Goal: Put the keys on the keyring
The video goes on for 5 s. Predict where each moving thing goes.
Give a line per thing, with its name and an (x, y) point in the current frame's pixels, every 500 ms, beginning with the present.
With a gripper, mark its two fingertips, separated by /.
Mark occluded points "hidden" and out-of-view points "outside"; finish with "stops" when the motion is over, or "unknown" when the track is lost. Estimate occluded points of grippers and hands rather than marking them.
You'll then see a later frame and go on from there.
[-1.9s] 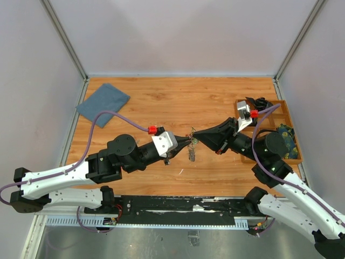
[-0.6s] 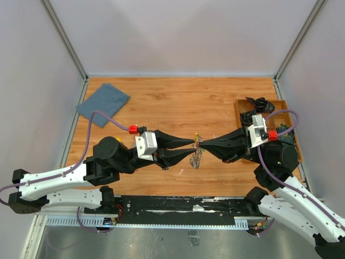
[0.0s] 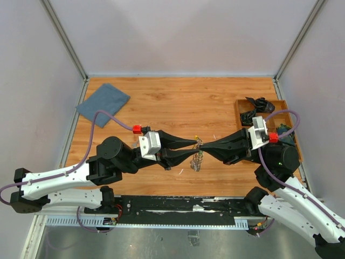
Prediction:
metal keyring with keys: (197, 156) (198, 157) (199, 157) (196, 156) (190, 152) (181, 148) (179, 153) (181, 159) (184, 163) (182, 161) (183, 165)
robot's left gripper: (197, 143)/(199, 149) (199, 145)/(199, 147) (200, 147)/(200, 147) (198, 148)/(198, 148) (199, 151)/(199, 151) (184, 148)/(184, 148) (184, 154)/(184, 154) (185, 157)/(185, 157) stops
robot's right gripper: (200, 145)/(200, 145) (201, 145)/(201, 145) (201, 146)/(201, 145) (212, 153)/(212, 143) (209, 156)/(210, 146) (206, 157)/(207, 149) (192, 156)/(192, 149) (186, 160)/(186, 155) (186, 158)/(186, 154) stops

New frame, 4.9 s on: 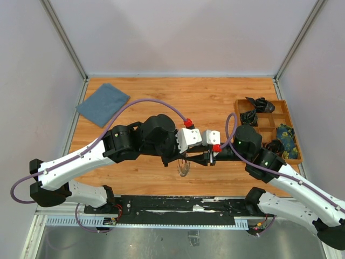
metal keyring with keys: (183, 165) (184, 168) (184, 170) (187, 169) (188, 166) (187, 166) (185, 168) (187, 165) (189, 163) (191, 164) (191, 166)
robot's left gripper: (185, 157)/(185, 157) (186, 158)/(186, 158) (186, 158)/(186, 158) (186, 159)/(186, 159) (186, 158)/(186, 158) (186, 159)/(186, 159) (186, 158)/(186, 158) (183, 150)/(184, 158) (186, 150)/(188, 158) (188, 152)/(189, 156) (189, 153)/(189, 156)
robot's right gripper: (184, 158)/(184, 152) (184, 160)/(185, 154) (186, 159)/(186, 155) (186, 160)/(187, 154) (186, 160)/(187, 154) (187, 159)/(187, 157) (187, 156)/(187, 156) (190, 155)/(191, 154) stops

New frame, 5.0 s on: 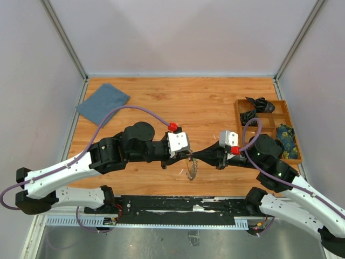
metal keyring with keys: (191, 166) (191, 164) (190, 162) (192, 161) (195, 161) (194, 160) (194, 159) (193, 160) (192, 159) (185, 162) (184, 167)
robot's left gripper: (189, 153)/(189, 156) (189, 154)/(189, 155) (188, 155)/(188, 155) (189, 152)/(189, 152) (187, 146)/(188, 151) (189, 147)/(191, 154) (193, 148)/(194, 155) (195, 153)/(195, 153) (192, 152)/(192, 152) (183, 156)/(183, 156) (182, 157)/(182, 157)
robot's right gripper: (192, 155)/(192, 155) (192, 155)/(192, 155) (192, 154)/(192, 154) (191, 149)/(191, 149) (194, 147)/(194, 147) (194, 149)/(194, 148) (194, 150)/(194, 149) (195, 150)/(195, 150) (197, 156)/(199, 148) (193, 158)/(195, 150) (186, 157)/(187, 150)

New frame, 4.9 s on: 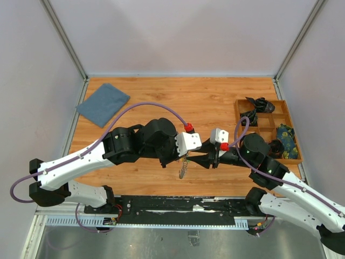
metal keyring with keys: (184, 167) (183, 166) (183, 165) (183, 165) (185, 167) (186, 167) (187, 166) (188, 163) (189, 158) (192, 162) (191, 163)
robot's left gripper: (182, 157)/(182, 157) (181, 157)/(181, 157) (182, 157)/(182, 157) (182, 156)/(183, 158) (184, 155)/(185, 161) (183, 156)/(184, 160) (184, 158)/(184, 158) (185, 155)/(185, 155) (187, 150)/(187, 151) (184, 146)/(186, 153) (191, 149)/(192, 156)
robot's right gripper: (187, 157)/(188, 150) (184, 157)/(185, 152) (184, 156)/(184, 152) (184, 156)/(184, 156) (186, 157)/(186, 156) (187, 156)/(187, 156) (188, 156)/(188, 156) (188, 152)/(188, 152) (190, 145)/(190, 145) (191, 149)/(191, 149) (193, 152)/(193, 152)

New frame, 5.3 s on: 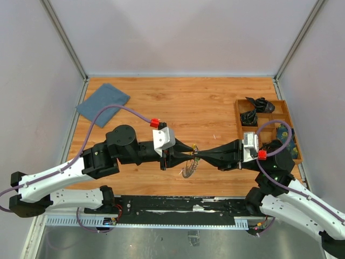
metal keyring with keys: (190, 164) (197, 164) (192, 162) (182, 164) (177, 167) (175, 168) (174, 168) (176, 167) (177, 167) (179, 164) (182, 162)
robot's left gripper: (193, 151)/(194, 157) (196, 155)/(196, 155) (193, 155)/(193, 155) (183, 158)/(183, 158) (172, 158)/(172, 158) (171, 159)/(171, 159) (172, 159)/(172, 159) (172, 160)/(172, 160) (173, 159)/(173, 159) (175, 155)/(176, 159) (175, 149)/(177, 155)
robot's right gripper: (194, 153)/(194, 152) (195, 153)/(195, 153) (197, 157)/(198, 150) (198, 154)/(200, 147) (186, 164)/(187, 157) (176, 162)/(178, 156) (174, 159)/(176, 154) (175, 158)/(175, 154) (175, 155)/(175, 155) (179, 154)/(179, 153) (184, 153)/(184, 153)

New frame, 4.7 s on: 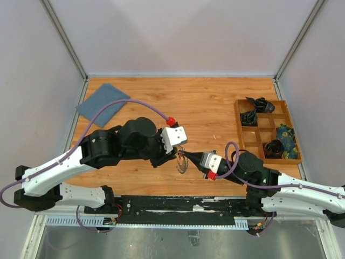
metal keyring with keys: (182, 161) (183, 163) (184, 166) (185, 168) (186, 167) (186, 165) (185, 163) (185, 162) (185, 163) (185, 165) (186, 166)
robot's left gripper: (175, 151)/(176, 157) (176, 147)/(178, 155) (180, 154)/(181, 161) (182, 159)/(182, 161) (182, 160)/(182, 160) (183, 158)/(183, 158) (183, 154)/(184, 157) (182, 151)/(183, 156) (184, 151)/(185, 157) (188, 154)/(188, 157) (187, 157)/(187, 157)
robot's right gripper: (183, 152)/(183, 152) (184, 156)/(184, 155) (184, 158)/(184, 158) (185, 159)/(185, 159) (186, 159)/(186, 159) (187, 156)/(187, 155) (187, 151)/(187, 150) (187, 151)/(187, 150) (187, 154)/(187, 153) (188, 154)/(188, 154) (188, 157)/(189, 153)

